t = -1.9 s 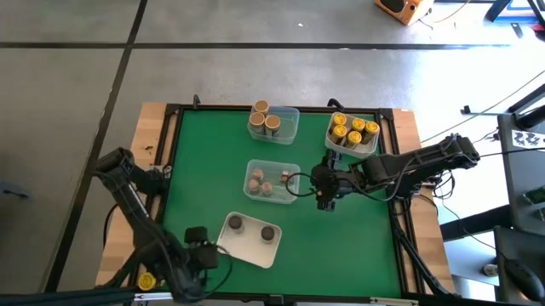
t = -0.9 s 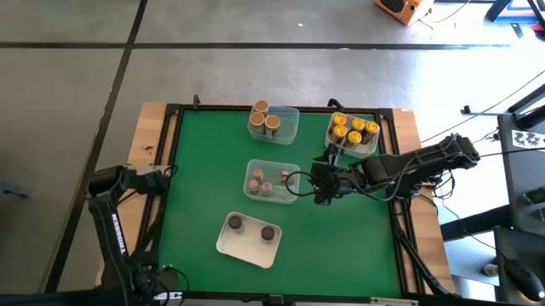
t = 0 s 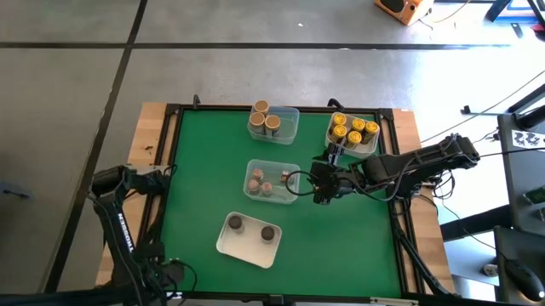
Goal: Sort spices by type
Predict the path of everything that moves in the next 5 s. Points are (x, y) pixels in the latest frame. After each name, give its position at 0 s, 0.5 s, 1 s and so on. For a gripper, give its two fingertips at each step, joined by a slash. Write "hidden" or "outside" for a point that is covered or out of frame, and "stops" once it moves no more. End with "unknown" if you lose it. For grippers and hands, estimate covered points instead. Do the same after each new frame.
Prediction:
yellow-lidded spice jar: hidden hidden hidden hidden hidden hidden hidden hidden hidden (189, 243) (209, 224)
robot's left gripper: (159, 266)/(159, 288) (160, 268)/(160, 291) (152, 268)/(151, 296) (154, 269)/(155, 297) (154, 267)/(154, 295) (152, 264)/(153, 290) (153, 270)/(154, 285) (159, 268)/(161, 282) (164, 260)/(167, 274) (179, 244)/(183, 257) (200, 220)/(203, 233)
robot's right gripper: (308, 179)/(313, 160) (308, 179)/(313, 160) (308, 179)/(313, 160) (307, 178)/(313, 159) (307, 178)/(313, 159) (307, 178)/(313, 159) (307, 178)/(313, 159) (307, 179)/(312, 160) (303, 181)/(309, 162) (296, 183)/(296, 180) (269, 198)/(269, 198)

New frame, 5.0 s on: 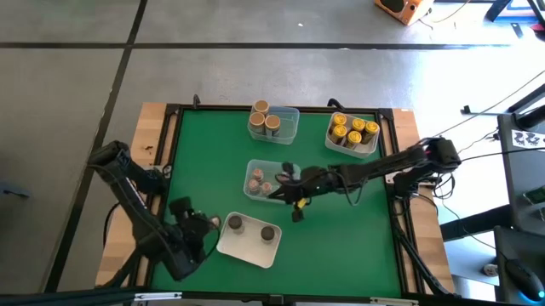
yellow-lidded spice jar: (209, 224) (221, 205) (227, 197) (227, 196) (224, 195) (220, 191) hidden hidden hidden hidden hidden
robot's left gripper: (200, 220)/(203, 233) (212, 202)/(217, 215) (217, 193)/(222, 206) (220, 194)/(225, 207) (224, 190)/(229, 203) (215, 187)/(221, 199) (218, 193)/(222, 205) (226, 196)/(229, 209) (227, 196)/(231, 210) (228, 195)/(232, 213) (218, 194)/(223, 213)
robot's right gripper: (269, 198)/(269, 198) (251, 201)/(251, 201) (244, 197)/(244, 197) (237, 197)/(237, 197) (235, 198)/(235, 198) (237, 200)/(237, 199) (248, 195)/(248, 194) (251, 198)/(251, 198) (252, 198)/(251, 198) (250, 204)/(249, 191) (249, 206)/(247, 189)

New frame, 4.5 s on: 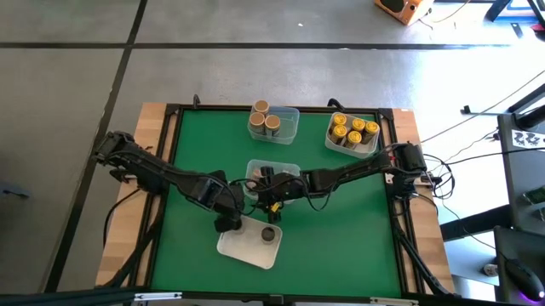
robot's left gripper: (228, 195)/(232, 213) (218, 194)/(223, 213) (204, 200)/(211, 218) (205, 200)/(212, 216) (211, 193)/(219, 208) (213, 191)/(220, 207) (214, 197)/(220, 213) (216, 198)/(222, 213) (218, 195)/(224, 211) stops
robot's right gripper: (250, 204)/(249, 191) (249, 206)/(247, 189) (238, 210)/(237, 186) (227, 212)/(227, 189) (225, 208)/(225, 186) (226, 210)/(225, 189) (226, 210)/(225, 189) (225, 211)/(224, 190) (227, 214)/(225, 193) (226, 211)/(225, 190) (224, 202)/(226, 181)

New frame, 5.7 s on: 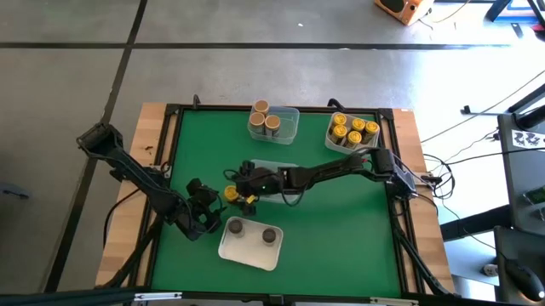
yellow-lidded spice jar: (234, 196) (233, 196) (233, 196) (234, 189) (252, 169) (296, 152) (341, 142) (355, 142) (364, 141) stops
robot's right gripper: (227, 200)/(228, 179) (230, 202)/(231, 181) (228, 201)/(228, 185) (228, 196)/(228, 184) (242, 174)/(243, 160) (291, 152)/(296, 138) (336, 140)/(345, 131) (350, 141)/(361, 135) (361, 137)/(372, 132) stops

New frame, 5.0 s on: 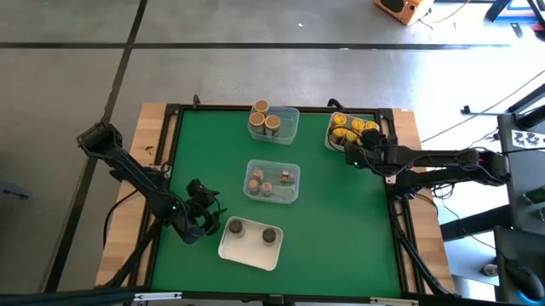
robot's left gripper: (220, 194)/(228, 209) (220, 194)/(228, 209) (220, 194)/(228, 209) (221, 195)/(228, 210) (221, 195)/(228, 210) (224, 198)/(226, 209) (233, 190)/(233, 190) (222, 171)/(222, 171) (215, 169)/(215, 169) stops
robot's right gripper: (358, 137)/(370, 134) (362, 138)/(374, 135) (362, 141)/(374, 139) (361, 144)/(374, 142) (359, 143)/(376, 139) (344, 140)/(358, 131) (312, 150)/(317, 141) (314, 155)/(314, 155) (324, 164)/(324, 163) (336, 167)/(336, 167) (342, 165)/(342, 165)

